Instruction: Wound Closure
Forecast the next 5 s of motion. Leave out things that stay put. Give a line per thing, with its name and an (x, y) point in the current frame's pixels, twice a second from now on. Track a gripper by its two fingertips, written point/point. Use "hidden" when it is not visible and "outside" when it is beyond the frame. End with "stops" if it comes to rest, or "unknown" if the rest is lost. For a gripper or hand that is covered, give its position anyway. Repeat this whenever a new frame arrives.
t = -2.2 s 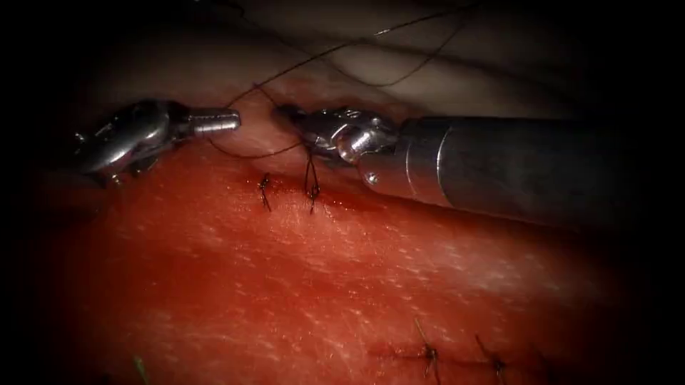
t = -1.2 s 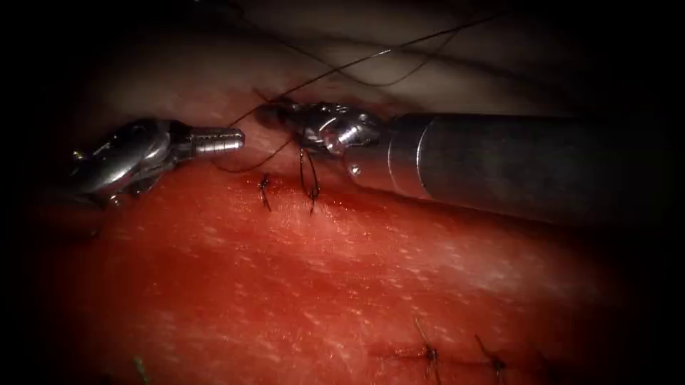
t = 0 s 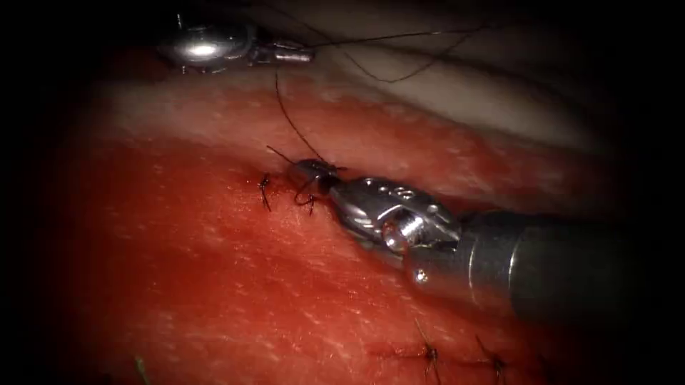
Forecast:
short black thread piece: (298, 171) (302, 205) (296, 228) (287, 248) (277, 265) (278, 272) (278, 272) (278, 272) (280, 270) stops
right gripper: (289, 169)/(296, 163) (295, 207)/(300, 201) (288, 232)/(293, 226) (278, 253)/(284, 247) (265, 281)/(275, 265) (269, 295)/(304, 237) (286, 246)/(317, 194) (303, 196)/(330, 150) (288, 178)/(314, 135) (265, 168)/(291, 128) (255, 161)/(281, 123)

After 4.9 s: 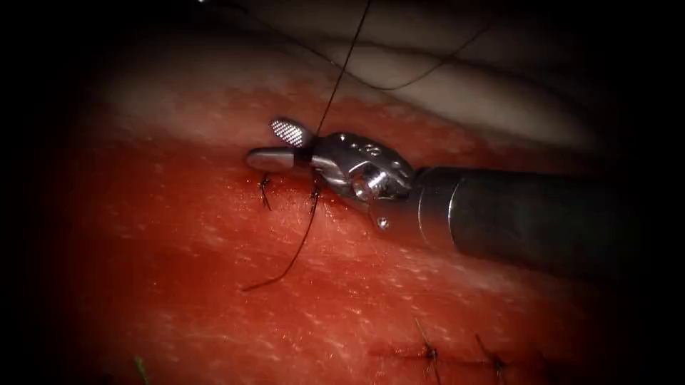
black suture thread: (351, 70) (363, 64) (375, 59) (380, 80) (439, 91) (416, 72) (402, 61) (395, 59) (388, 59) (382, 59) (376, 59)
short black thread piece: (285, 267) (283, 269) (281, 272) (281, 272) (281, 272) (281, 272) (281, 272) (281, 272) (279, 264) (271, 243) (264, 223)
left gripper: outside outside outside (406, 59)/(405, 67) (495, 178)/(493, 203) (310, 208)/(292, 261) (243, 250)/(224, 310) (281, 249)/(276, 302) (266, 243)/(270, 286) (258, 234)/(258, 262) (249, 225)/(247, 237)
right gripper: (246, 159)/(273, 122) (288, 167)/(312, 128) (331, 175)/(351, 134) (387, 267)/(408, 218) (409, 357)/(430, 291) (381, 355)/(404, 286) (359, 352)/(384, 283) (344, 349)/(373, 281) (337, 335)/(365, 268) (322, 300)/(345, 235) (307, 266)/(326, 201)

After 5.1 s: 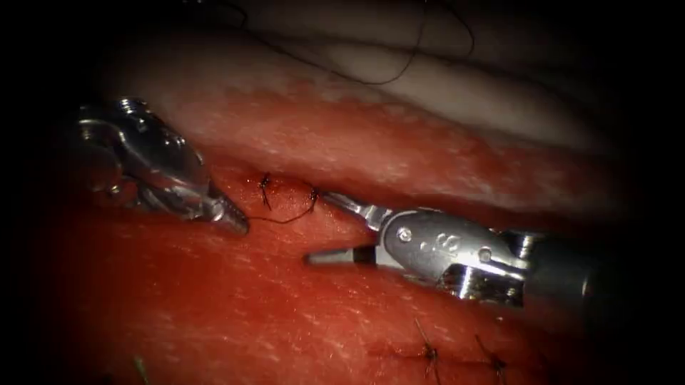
black suture thread: (375, 59) (371, 59) (363, 59) (360, 59) (358, 59) (353, 59) stops
short black thread piece: (262, 219) (257, 213) (253, 215) (235, 214) (184, 185) (155, 160) (127, 135) (98, 124) (169, 75) (152, 101) (158, 105)
left gripper: (247, 224)/(245, 232) (244, 220)/(242, 227) (240, 223)/(238, 230) (216, 221)/(213, 230) (141, 199)/(137, 210) (120, 177)/(113, 194) (98, 155)/(88, 178) (71, 134)/(64, 150) (146, 86)/(141, 138) (140, 104)/(116, 142) (196, 89)/(175, 130)
right gripper: (304, 259)/(322, 195) (263, 228)/(279, 170) (249, 212)/(261, 163) (252, 201)/(257, 180) (259, 251)/(269, 183) (275, 266)/(286, 196) (290, 280)/(303, 208) (291, 289)/(306, 214) (292, 293)/(306, 218) (288, 291)/(301, 216) (301, 296)/(315, 221)

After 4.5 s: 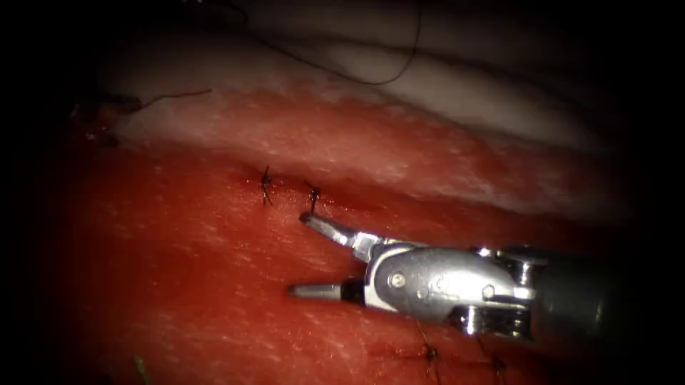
black suture thread: (348, 60) (348, 60) (348, 60) (348, 60) (348, 60) (349, 56) (351, 49) (357, 63) (401, 108) (455, 161) (476, 182)
curved suture needle: (221, 5) (221, 5) (221, 5) hidden hidden hidden hidden hidden hidden hidden (280, 143)
short black thread piece: (152, 101) (158, 105) (164, 110) (167, 112) (167, 112) (167, 112) (167, 112) (167, 112) hidden hidden (167, 112)
left gripper: (140, 104)/(116, 142) (196, 89)/(175, 130) (252, 74)/(234, 117) (374, 38)/(371, 73) (398, 48)/(403, 74) (391, 58)/(395, 76) (385, 64)/(383, 72) (384, 92)/(380, 97) (381, 114)/(381, 141) (377, 134)/(382, 188) (224, 107)/(217, 164)
right gripper: (288, 291)/(301, 216) (301, 296)/(315, 221) (315, 302)/(329, 226) (338, 311)/(355, 234) (332, 312)/(349, 235) (326, 312)/(343, 235) (319, 310)/(336, 233) (320, 310)/(336, 233) (317, 311)/(333, 234) (312, 313)/(328, 236) (308, 314)/(324, 238)

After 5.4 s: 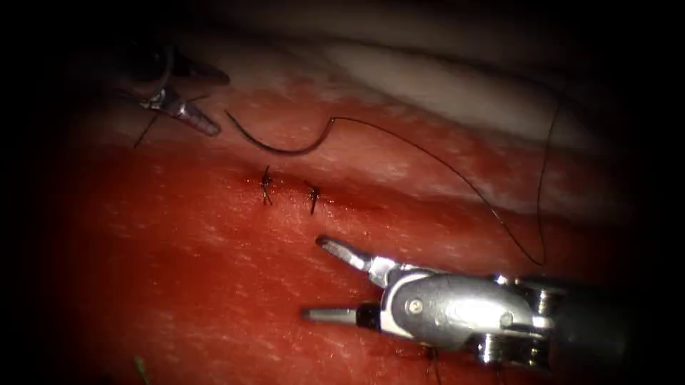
black suture thread: (476, 182) (476, 182) (476, 182) (477, 142) (481, 69) (474, 62) (475, 58) (473, 58) (471, 59) (457, 45) (437, 44)
curved suture needle: (280, 143) (280, 143) (283, 145) (291, 128) (306, 97) (305, 115) (309, 126) (313, 130) (317, 135) (326, 147) (346, 185)
left gripper: (229, 80)/(218, 133) (252, 97)/(237, 141) (263, 123)/(246, 160) (262, 124)/(254, 140) (272, 111)/(268, 120) (274, 129)/(272, 141) (281, 142)/(280, 155) (285, 147)/(284, 159) (288, 152)/(288, 164) (261, 139)/(264, 183) (260, 154)/(259, 209)
right gripper: (302, 313)/(318, 240) (303, 315)/(318, 241) (302, 317)/(317, 242) (297, 299)/(324, 230) (297, 251)/(348, 197) (329, 183)/(386, 149) (334, 137)/(387, 115) (330, 119)/(368, 105) (327, 101)/(350, 94) (340, 100)/(356, 92) (349, 138)/(358, 122)

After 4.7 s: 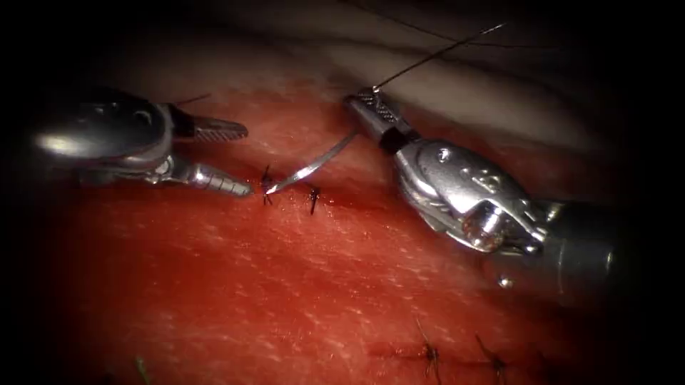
black suture thread: (449, 37) (428, 48) (487, 73) (477, 75) (470, 84) (473, 105) (478, 127) (476, 137) (470, 138) (464, 139) (459, 140)
curved suture needle: (331, 152) (356, 207) (398, 182) (392, 158) (370, 153) (358, 161) (353, 175) (347, 190) (340, 207) (333, 224) (331, 232)
left gripper: (247, 132)/(252, 191) (269, 169)/(264, 221) (324, 202)/(323, 226) (352, 220)/(353, 236) (349, 236)/(350, 251) (343, 243)/(344, 257) (342, 243)/(343, 258) (339, 243)/(340, 257) (336, 244)/(337, 257) (332, 245)/(334, 257) (330, 245)/(331, 258)
right gripper: (347, 102)/(361, 92) (350, 161)/(355, 142) (388, 146)/(392, 123) (386, 126)/(389, 104) (365, 126)/(368, 106) (352, 138)/(356, 117) (347, 153)/(350, 133) (339, 171)/(343, 152) (330, 192)/(334, 172) (321, 212)/(325, 193) (318, 221)/(322, 201)

